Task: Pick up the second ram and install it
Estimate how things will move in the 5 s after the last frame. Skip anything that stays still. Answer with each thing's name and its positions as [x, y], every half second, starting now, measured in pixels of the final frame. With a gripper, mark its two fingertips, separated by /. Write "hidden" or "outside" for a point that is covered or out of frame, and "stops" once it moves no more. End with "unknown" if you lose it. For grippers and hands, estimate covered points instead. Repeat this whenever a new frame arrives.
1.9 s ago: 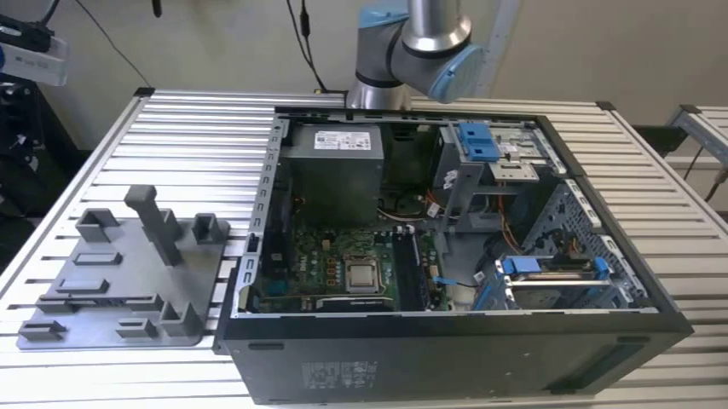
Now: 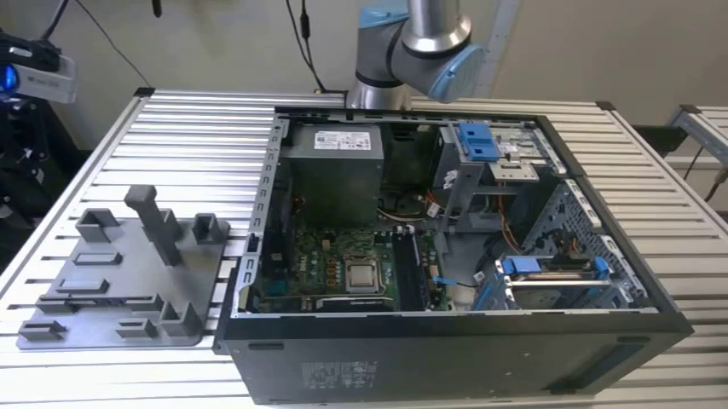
gripper: [40, 204]/[23, 224] [44, 210]/[28, 229] [48, 214]/[32, 233] [52, 219]/[37, 239] [56, 225]/[42, 244] [58, 227]/[43, 246] [59, 228]/[44, 247] [62, 232]/[48, 251] [66, 236]/[52, 255] [69, 240]/[55, 259] [71, 244]/[58, 264]

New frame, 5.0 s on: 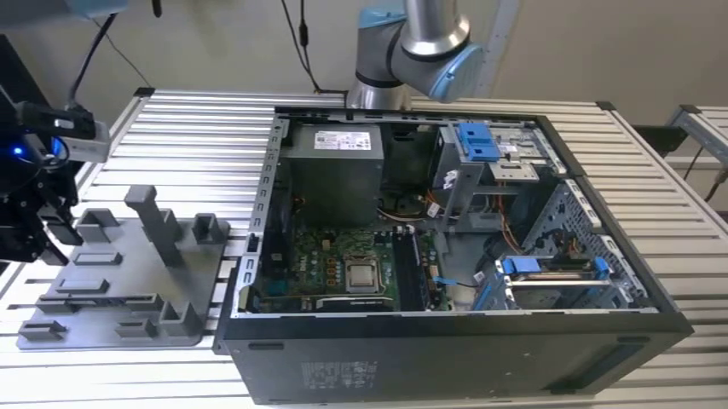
gripper: [71, 244]/[58, 264] [73, 250]/[60, 269] [75, 254]/[63, 274] [78, 259]/[66, 278] [82, 263]/[70, 283] [84, 266]/[73, 285] [86, 268]/[76, 287] [87, 272]/[77, 291] [89, 275]/[79, 294] [91, 278]/[81, 297] [92, 281]/[83, 300]

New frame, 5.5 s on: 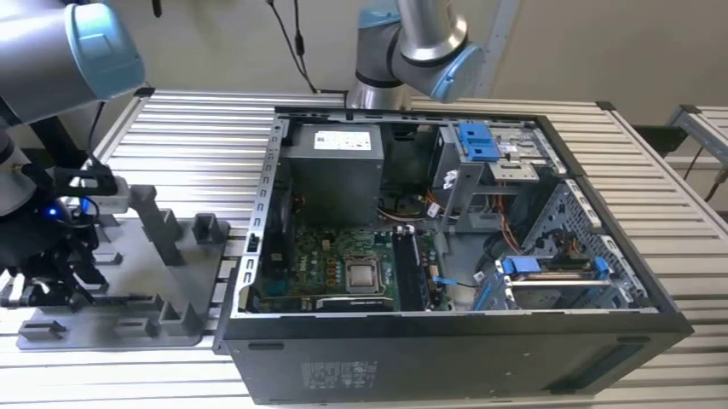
gripper: [94, 284]/[85, 303] [95, 287]/[87, 306] [97, 289]/[88, 308] [97, 290]/[89, 309] [97, 290]/[89, 309] [97, 290]/[89, 309] [97, 292]/[90, 308] [96, 294]/[90, 307] stops

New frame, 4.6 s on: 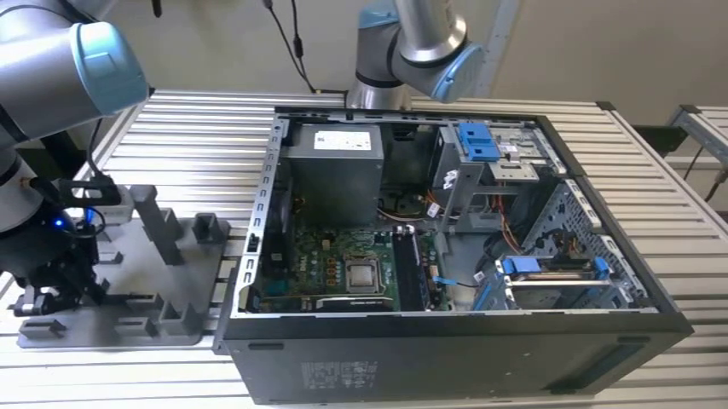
RAM stick: [98, 300] [98, 299] [98, 299] [98, 299] [96, 296] [94, 294] [92, 291] [90, 289] stops
gripper: [94, 297]/[92, 303] [94, 299]/[92, 302] [94, 299]/[92, 302] [94, 299]/[92, 302] [92, 297]/[91, 300] [88, 292]/[86, 295] [85, 289]/[84, 293] stops

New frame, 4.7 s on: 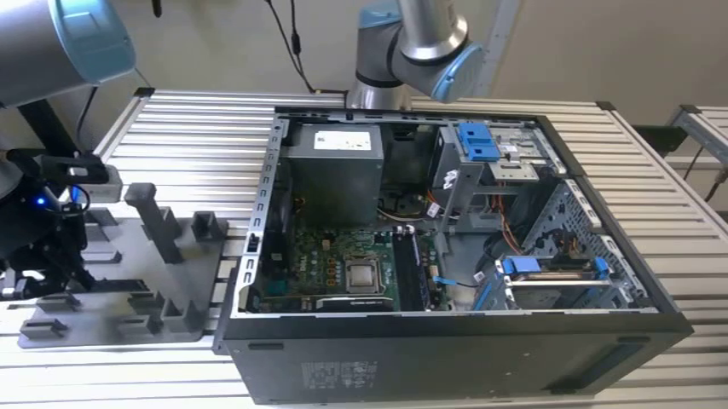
RAM stick: [88, 286] [87, 286] [86, 285] [86, 285] [85, 284] [83, 281] [81, 277] [77, 274] [73, 269] [70, 264] [66, 258]
gripper: [82, 286]/[81, 289] [82, 286]/[80, 289] [82, 285]/[80, 288] [81, 284]/[79, 287] [80, 282]/[78, 285] [77, 279]/[75, 282] [74, 275]/[72, 278] [70, 271]/[69, 274] [67, 266]/[65, 270] [62, 262]/[60, 265] [57, 256]/[55, 259]

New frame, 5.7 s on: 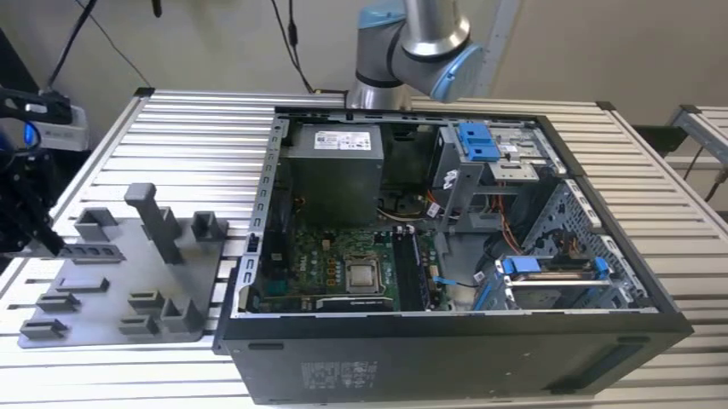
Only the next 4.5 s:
RAM stick: [59, 251] [54, 245] [49, 239] [42, 232] [35, 224] [27, 216] [19, 205] [12, 197] [7, 191] [6, 189]
gripper: [50, 248]/[48, 251] [44, 242]/[42, 245] [39, 236]/[37, 239] [33, 229]/[30, 232] [26, 221]/[23, 225] [17, 212]/[15, 215] [6, 199]/[3, 203] outside outside outside

